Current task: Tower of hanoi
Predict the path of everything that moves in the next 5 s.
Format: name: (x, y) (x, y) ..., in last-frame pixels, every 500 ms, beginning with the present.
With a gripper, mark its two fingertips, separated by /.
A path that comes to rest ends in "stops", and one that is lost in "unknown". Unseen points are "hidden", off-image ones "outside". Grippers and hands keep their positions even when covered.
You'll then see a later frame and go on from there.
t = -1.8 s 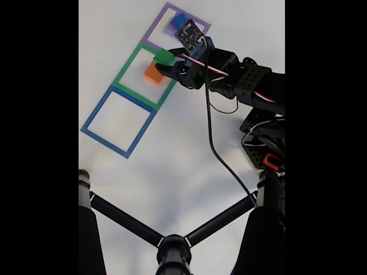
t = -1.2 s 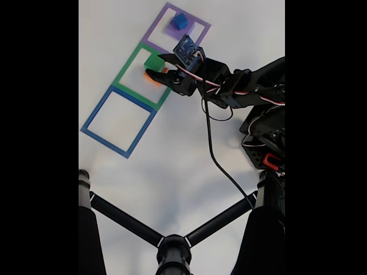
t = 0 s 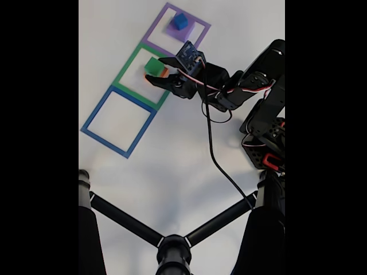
black robot gripper: (146, 76)/(158, 59) (138, 61)/(153, 41) (162, 41)/(175, 24) (207, 17)/(213, 8) (203, 16)/(217, 4) (193, 22)/(213, 8) (177, 31)/(200, 17) (170, 31)/(193, 17) (167, 30)/(189, 16) (171, 26)/(188, 16) (175, 24)/(187, 16)

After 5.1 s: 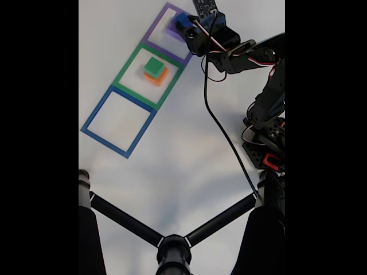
small blue cube: (183, 21) (188, 21) (198, 35) (180, 52) (163, 59) (158, 62) stops
black robot gripper: (176, 24)/(187, 16) (182, 27)/(193, 16) (192, 42)/(203, 29) (175, 59)/(187, 45) (157, 65)/(167, 52) (152, 68)/(161, 56) (150, 69)/(159, 57) (148, 71)/(160, 55) (142, 69)/(158, 47) (160, 44)/(173, 28) (215, 21)/(222, 11)

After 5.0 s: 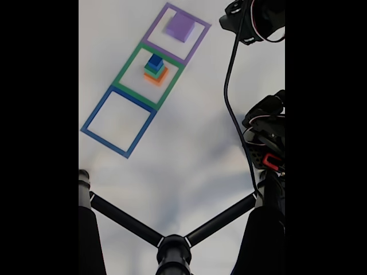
black robot gripper: (220, 21)/(226, 10) (214, 22)/(228, 10) (209, 24)/(230, 10) (194, 30)/(224, 16) (181, 35)/(215, 17) (174, 36)/(208, 16) (170, 36)/(203, 16) (166, 37)/(198, 15) (163, 36)/(194, 14) (161, 35)/(192, 13) (160, 36)/(190, 13)

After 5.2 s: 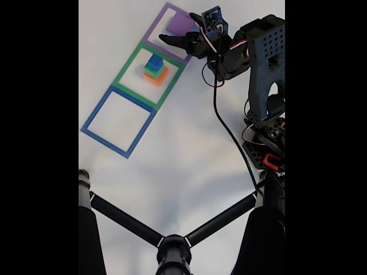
large purple cube: (181, 27) (180, 27) (180, 26) (181, 25) (180, 26) hidden hidden (150, 51) (139, 76) (129, 110) (122, 116)
black robot gripper: (159, 36)/(190, 14) (158, 38)/(189, 15) (163, 34)/(190, 16) (167, 31)/(191, 17) (167, 31)/(191, 18) (156, 7)/(177, 4) (143, 3)/(160, 0) (140, 48)/(158, 21) (132, 95)/(144, 58) (123, 124)/(131, 94) (117, 130)/(123, 101)

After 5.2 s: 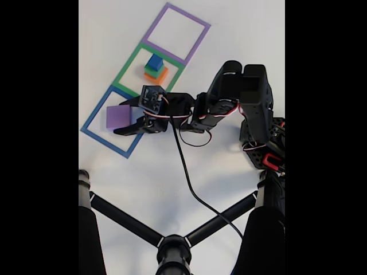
black robot gripper: (114, 132)/(119, 104) (113, 133)/(118, 106) (112, 134)/(117, 107) (108, 137)/(113, 105) (105, 123)/(109, 96) (128, 85)/(131, 71) (174, 57)/(178, 47) (181, 56)/(197, 37) (162, 66)/(182, 42) (153, 71)/(173, 47) (149, 75)/(167, 51)

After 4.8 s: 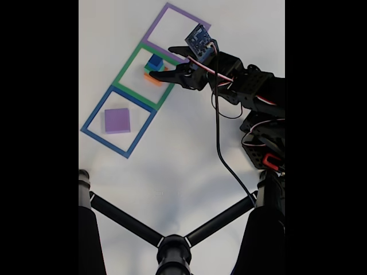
small blue cube: (155, 62) (155, 62) (155, 63) (155, 63) (153, 64) (152, 60) (164, 65) (159, 80) (143, 103) (121, 114) (119, 117)
black robot gripper: (150, 73)/(169, 49) (146, 77)/(164, 53) (141, 75)/(158, 53) (144, 70)/(157, 55) (145, 67)/(154, 55) (144, 65)/(152, 51) (157, 72)/(166, 56) (153, 89)/(160, 71) (136, 110)/(141, 93) (117, 121)/(119, 106) (114, 122)/(117, 109)

